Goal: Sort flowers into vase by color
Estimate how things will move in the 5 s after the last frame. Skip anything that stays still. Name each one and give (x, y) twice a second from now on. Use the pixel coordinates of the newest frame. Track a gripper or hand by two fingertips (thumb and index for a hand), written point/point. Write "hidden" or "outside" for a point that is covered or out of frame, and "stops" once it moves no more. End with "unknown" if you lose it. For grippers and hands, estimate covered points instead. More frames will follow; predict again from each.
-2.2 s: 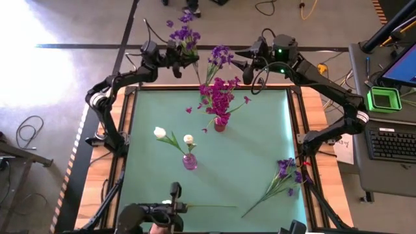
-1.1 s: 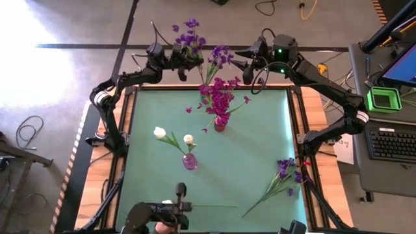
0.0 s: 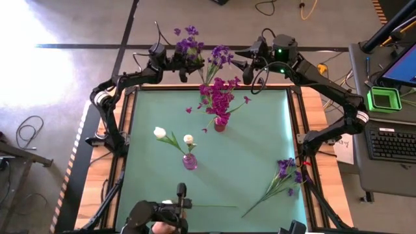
purple iris sprig: (192, 53) (194, 61) (191, 61) (194, 62) (194, 62) (194, 63) (193, 64) (193, 68) stops
human hand: (169, 217)/(186, 216) (170, 216)/(191, 222) (169, 215)/(190, 222) (166, 215)/(179, 221) (159, 216)/(171, 226) (150, 221)/(162, 228) outside outside outside outside outside
robot's left gripper: (204, 62)/(204, 65) (204, 61)/(204, 68) (203, 59)/(202, 68) (203, 63)/(204, 70) (196, 61)/(199, 70) (191, 62)/(194, 70) (184, 58)/(188, 68) (168, 53)/(175, 63) (161, 57)/(170, 69) (153, 77)/(162, 90) (148, 99)/(156, 111)
robot's right gripper: (231, 61)/(235, 54) (231, 61)/(235, 54) (231, 61)/(235, 54) (231, 62)/(235, 54) (232, 62)/(235, 54) (232, 62)/(235, 54) (232, 62)/(235, 54) (234, 60)/(237, 53) (241, 64)/(243, 58) (247, 96)/(249, 91) (262, 132)/(266, 126)

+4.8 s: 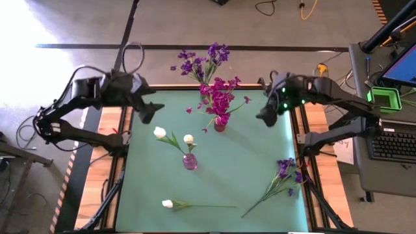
robot's left gripper: (156, 92)/(164, 105) (150, 111)/(158, 124) (154, 138)/(159, 152) (157, 155)/(161, 172) (153, 147)/(158, 165) (155, 153)/(159, 172) (151, 162)/(156, 180) (151, 166)/(156, 184) (152, 167)/(157, 186) (153, 166)/(158, 184) (154, 164)/(160, 182)
robot's right gripper: (256, 117)/(260, 112) (258, 152)/(261, 145) (241, 179)/(243, 171) (217, 198)/(217, 189) (213, 199)/(213, 190) (204, 197)/(204, 187) (198, 202)/(198, 191) (192, 210)/(191, 198) (193, 205)/(192, 201) (193, 204)/(193, 204) (192, 201)/(192, 201)

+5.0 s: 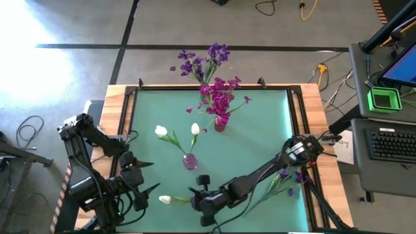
white tulip: (189, 201) (187, 181) (192, 170) (199, 172) (201, 182) (201, 182) (199, 181) (202, 174) (196, 175) (202, 172) (203, 166)
robot's left gripper: (154, 164)/(160, 182) (156, 157)/(162, 176) (155, 151)/(162, 171) (169, 170)/(173, 188) (201, 177)/(201, 195) (214, 166)/(214, 184) (216, 170)/(217, 178) (210, 176)/(210, 176) (199, 175)/(199, 175) (199, 171)/(199, 171) (201, 169)/(201, 169)
robot's right gripper: (192, 201)/(192, 201) (189, 181)/(189, 181) (198, 171)/(198, 171) (206, 173)/(206, 173) (208, 181)/(208, 181) (208, 180)/(208, 180) (208, 180)/(208, 180) (206, 174)/(206, 174) (201, 177)/(202, 169) (201, 175)/(201, 163) (196, 171)/(196, 162)

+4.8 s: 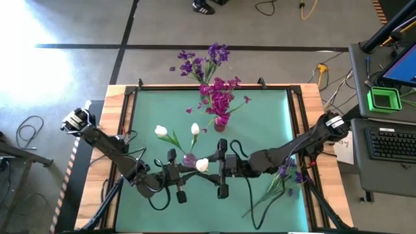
white tulip: (203, 170) (202, 161) (201, 153) (199, 145) (196, 140) stops
robot's left gripper: (201, 170)/(201, 170) (200, 169)/(200, 170) (186, 169)/(187, 179) (162, 144)/(162, 154) (159, 138)/(159, 148) stops
robot's right gripper: (197, 173)/(197, 161) (196, 167)/(196, 166) (197, 161)/(197, 161) (193, 148)/(193, 147) (190, 142)/(190, 142) (189, 141)/(189, 141) (189, 141)/(189, 141) (189, 142)/(189, 141) (189, 141)/(189, 141) stops

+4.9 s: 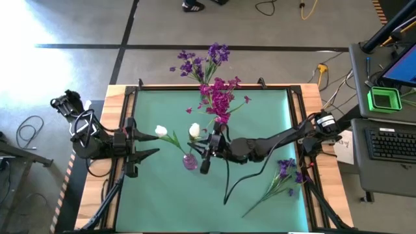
robot's left gripper: (159, 139)/(160, 149) (159, 139)/(160, 149) (159, 139)/(160, 149) (159, 139)/(160, 149) (160, 141)/(161, 150) (161, 141)/(162, 151) (169, 150)/(170, 160) (169, 150)/(170, 160) (172, 154)/(173, 165) (194, 170)/(196, 182) (218, 187)/(219, 198)
robot's right gripper: (188, 142)/(189, 138) (188, 141)/(189, 140) (185, 145)/(185, 144) (187, 146)/(188, 141) (187, 151)/(191, 139) (194, 148)/(199, 134) (219, 144)/(223, 133) (253, 169)/(260, 163) (266, 187)/(273, 179) (267, 192)/(272, 183) (266, 178)/(270, 168)

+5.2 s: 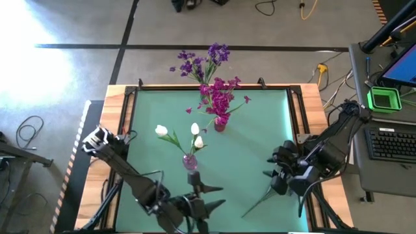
robot's left gripper: (224, 188)/(225, 199) (242, 196)/(244, 205) (255, 198)/(257, 207) (256, 194)/(258, 203) (259, 199)/(262, 211) (258, 196)/(261, 209) (256, 196)/(258, 209) (254, 197)/(256, 210) (254, 198)/(254, 201) (250, 199)/(250, 199) (236, 201)/(236, 201)
robot's right gripper: (264, 172)/(268, 162) (263, 171)/(267, 160) (261, 168)/(265, 158) (261, 168)/(265, 158) (260, 169)/(264, 158) (260, 169)/(264, 158) (260, 169)/(264, 158) (260, 169)/(264, 159) (260, 170)/(264, 159) (254, 178)/(256, 166) (253, 182)/(253, 170)

